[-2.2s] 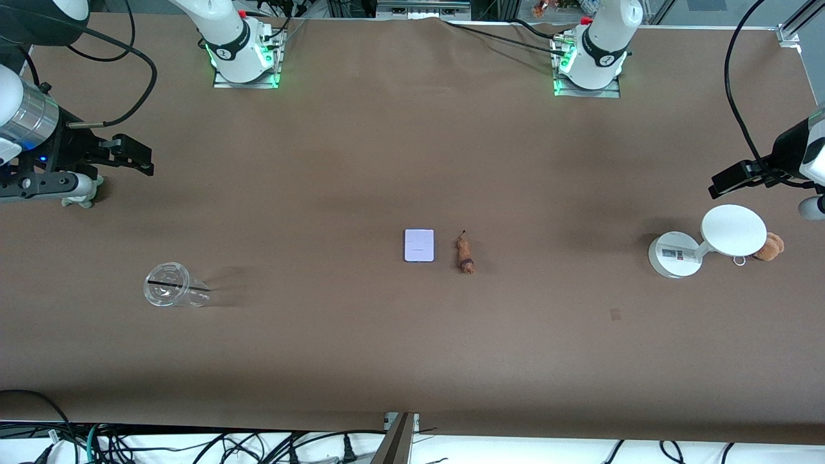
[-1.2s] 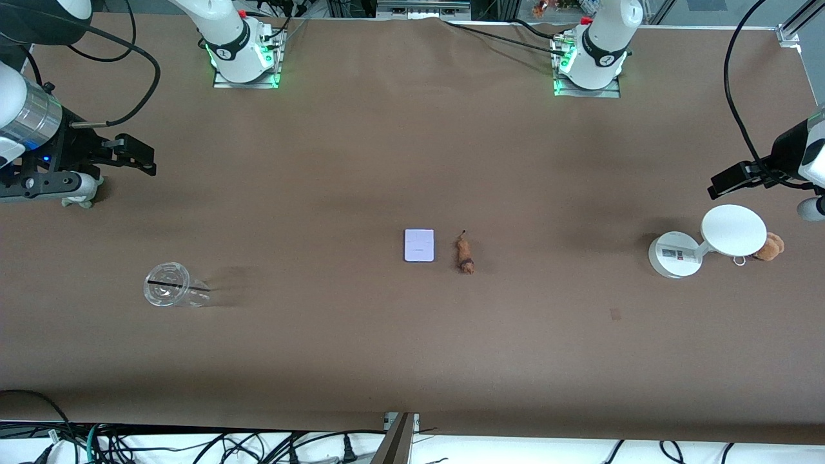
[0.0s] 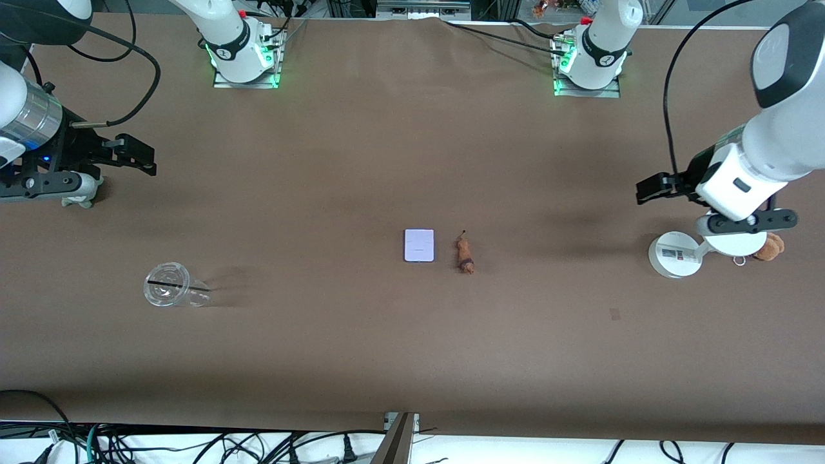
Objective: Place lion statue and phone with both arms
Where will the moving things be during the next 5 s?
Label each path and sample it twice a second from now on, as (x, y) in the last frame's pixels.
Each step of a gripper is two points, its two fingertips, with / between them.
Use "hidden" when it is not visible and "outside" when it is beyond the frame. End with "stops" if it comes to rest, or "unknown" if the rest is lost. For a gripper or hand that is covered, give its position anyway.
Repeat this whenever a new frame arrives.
brown lion statue: (464, 254) (464, 254) (464, 254) (464, 254) hidden hidden hidden hidden hidden (562, 278) (628, 277)
robot's left gripper: (640, 199)/(687, 195) (590, 218)/(634, 215) (509, 246)/(549, 240) (471, 255)/(508, 249) (445, 255)/(480, 251) (444, 257)/(478, 253) (447, 257)/(472, 254) (454, 260)/(467, 258) (484, 273)/(498, 272) (559, 285)/(573, 285) (623, 275)/(637, 276)

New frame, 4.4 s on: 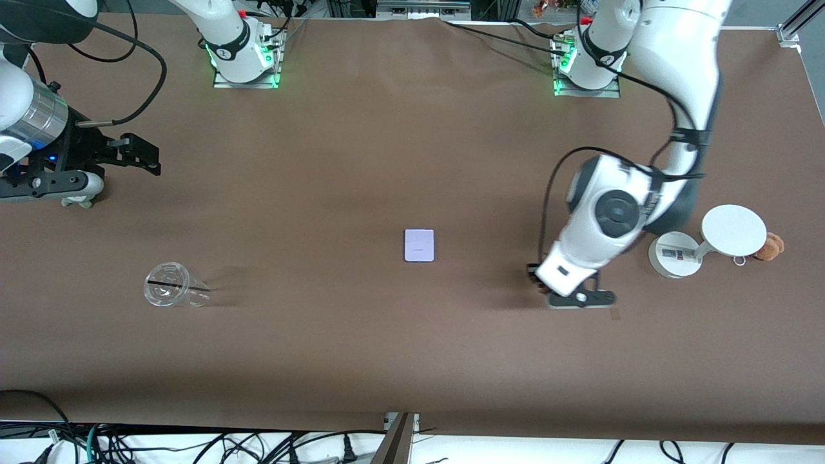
brown lion statue: (545, 277) (623, 280) (640, 269) (635, 260) (632, 254) stops
lavender folded phone: (419, 245) (419, 245) (419, 245) (419, 245) (419, 245) (419, 245) (419, 245) (419, 245) (419, 245) (417, 249) (374, 267)
robot's left gripper: (542, 283)/(556, 283) (612, 279)/(627, 280) (632, 267)/(645, 268) (624, 258)/(637, 258) (623, 256)/(636, 256) (623, 255)/(658, 256) (641, 243)/(682, 239) (687, 218)/(737, 212) (711, 197)/(763, 189) (701, 198)/(752, 191) (701, 197)/(752, 190)
robot's right gripper: (106, 175)/(157, 171) (107, 175)/(158, 171) (149, 192)/(196, 185) (189, 213)/(233, 205) (296, 223)/(336, 219) (366, 236)/(402, 238) (401, 238)/(434, 242) (401, 236)/(433, 244) (405, 236)/(436, 243) (406, 241)/(434, 246) (363, 260)/(393, 261)

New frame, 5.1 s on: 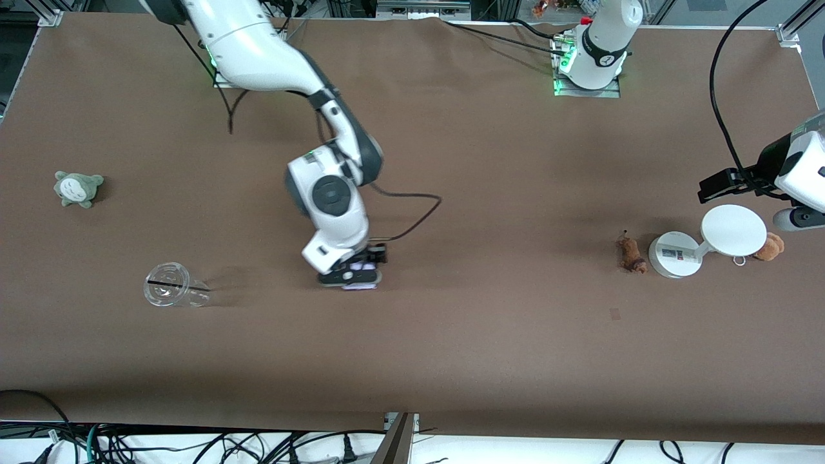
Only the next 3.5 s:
lavender folded phone: (361, 272) (284, 285) (277, 284) stops
robot's right gripper: (342, 266)/(373, 265) (268, 280)/(297, 276) (255, 280)/(284, 276) (254, 280)/(287, 276) (225, 240)/(263, 236) (163, 169)/(209, 166) (129, 166)/(180, 164) (134, 170)/(184, 169)

